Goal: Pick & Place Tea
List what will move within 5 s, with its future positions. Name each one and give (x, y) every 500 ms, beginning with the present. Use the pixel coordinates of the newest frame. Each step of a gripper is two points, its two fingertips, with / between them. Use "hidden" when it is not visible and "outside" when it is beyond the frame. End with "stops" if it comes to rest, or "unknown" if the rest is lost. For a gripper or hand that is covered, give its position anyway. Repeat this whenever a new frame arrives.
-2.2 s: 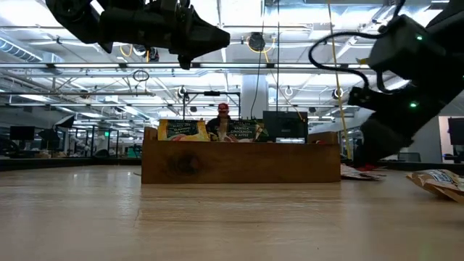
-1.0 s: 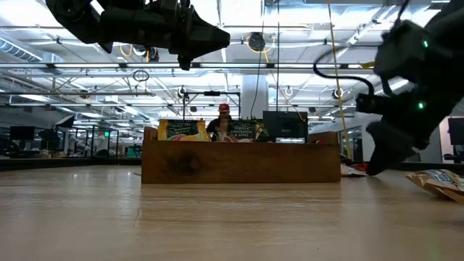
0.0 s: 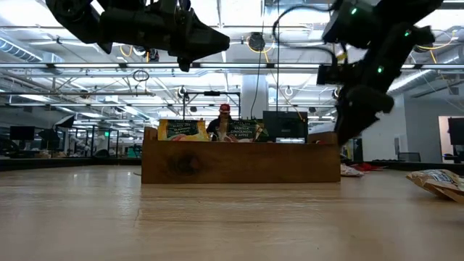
brown vanilla cinnamon tea packet: (347, 171) (348, 171) (326, 146) (300, 116) (273, 85) (269, 77) (264, 75) (264, 73) (251, 74) (245, 90) (246, 112)
robot's left gripper: (229, 43)/(230, 40) (229, 46)/(229, 42) (229, 46)/(229, 42) (232, 47)/(233, 42) (252, 64)/(256, 51) (255, 72)/(262, 54) (252, 77)/(259, 61) (257, 64)/(258, 63) (252, 67)/(252, 67) (240, 78)/(240, 78) (244, 93)/(244, 93)
robot's right gripper: (330, 148)/(329, 144) (344, 186)/(342, 180) (353, 181)/(353, 181) (294, 107)/(294, 107) (274, 99)/(274, 99) (270, 91)/(270, 91) (264, 85)/(264, 85) (261, 85)/(261, 83) (283, 92)/(286, 84) (307, 76)/(313, 74) (310, 78)/(315, 76)

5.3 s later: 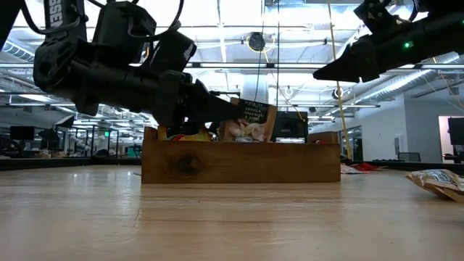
brown vanilla cinnamon tea packet: (247, 125) (244, 129) (243, 146) (244, 150) (244, 150) (243, 150) (242, 149) (239, 146) (237, 143) stops
robot's left gripper: (245, 108)/(245, 108) (238, 114)/(238, 114) (236, 113)/(238, 114) (233, 64)/(236, 63) (247, 105)/(247, 105) (249, 139)/(249, 139) (242, 168)/(242, 168) (242, 167)/(242, 167) (253, 118)/(253, 119) (246, 21)/(246, 20) (225, 33)/(225, 31)
robot's right gripper: (310, 78)/(315, 76) (310, 78)/(315, 76) (310, 78)/(315, 76) (310, 79)/(316, 77) (310, 79)/(316, 77) (311, 79)/(316, 77) (311, 80)/(316, 77) (311, 79)/(316, 77) (311, 79)/(316, 77) (348, 81)/(335, 82) outside

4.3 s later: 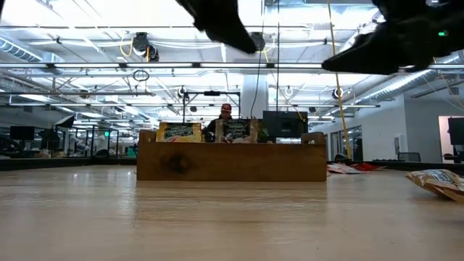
brown vanilla cinnamon tea packet: hidden hidden hidden hidden hidden (401, 145) (355, 145) (362, 157) (370, 169) (383, 178) (363, 136)
robot's left gripper: (256, 55)/(256, 55) (230, 18)/(230, 16) (224, 35)/(224, 34) stops
robot's right gripper: (320, 70)/(317, 69) (460, 124)/(422, 132) outside outside outside (400, 128)/(400, 128) (345, 83)/(345, 83) (310, 83)/(309, 83) (378, 187)/(363, 178) (402, 218)/(391, 211) (336, 124)/(335, 124)

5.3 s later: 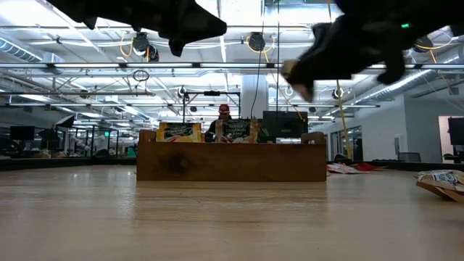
brown vanilla cinnamon tea packet: (299, 80) (268, 88) (245, 98) (242, 84) (248, 70) (250, 60) (246, 58) (243, 60) (231, 57) (222, 51) (222, 49)
robot's left gripper: (227, 29)/(227, 27) (243, 57)/(243, 55) (243, 53)/(244, 51) (238, 63)/(239, 61) (239, 53)/(240, 52) (234, 53)/(241, 50) (233, 52)/(243, 47) (236, 55)/(237, 55) (219, 49)/(219, 49) (212, 40)/(212, 40) (213, 35)/(213, 35)
robot's right gripper: (281, 79)/(281, 79) (252, 86)/(252, 86) (225, 99)/(225, 99) (231, 82)/(231, 82) (237, 68)/(238, 67) (239, 57)/(240, 57) (234, 59)/(234, 58) (233, 61)/(233, 60) (240, 69)/(245, 68) (244, 47)/(244, 51) (228, 42)/(223, 54)

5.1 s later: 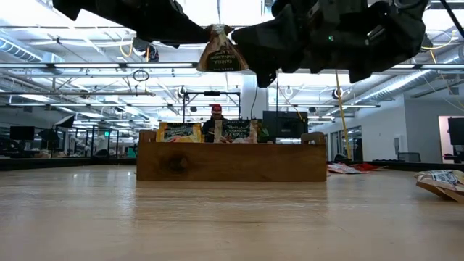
brown vanilla cinnamon tea packet: (223, 49) (221, 51) (222, 51) (226, 50) (248, 87) (247, 95) (240, 109) (235, 131) (234, 145) stops
robot's right gripper: (229, 40)/(223, 52) (224, 37)/(220, 49) (219, 39)/(217, 44) (225, 49)/(225, 49) (246, 63)/(246, 64) (249, 62)/(249, 62) (235, 112)/(235, 112) (232, 121)/(232, 121) (231, 109)/(235, 107) (237, 97)/(236, 97) (231, 139)/(231, 139)

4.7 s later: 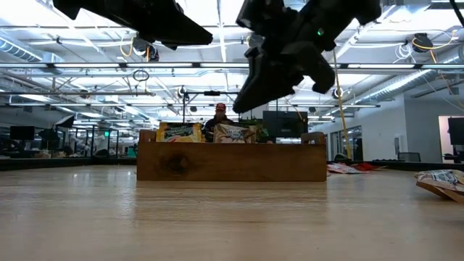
brown vanilla cinnamon tea packet: (234, 148) (233, 149) (242, 145) (245, 146) stops
brown vanilla cinnamon tea packet: (447, 183) (447, 183) (447, 183) (447, 183) (447, 183) (447, 183) (444, 181) (432, 169) (420, 156) (365, 104) (270, 94)
wooden box: (232, 159) (232, 159) (244, 159) stops
robot's right gripper: (233, 113)/(233, 113) (232, 150)/(232, 150) (233, 155)/(233, 155) (233, 115)/(233, 115) (397, 36)/(382, 46) outside outside outside outside (374, 121)/(374, 121) (271, 112)/(271, 112)

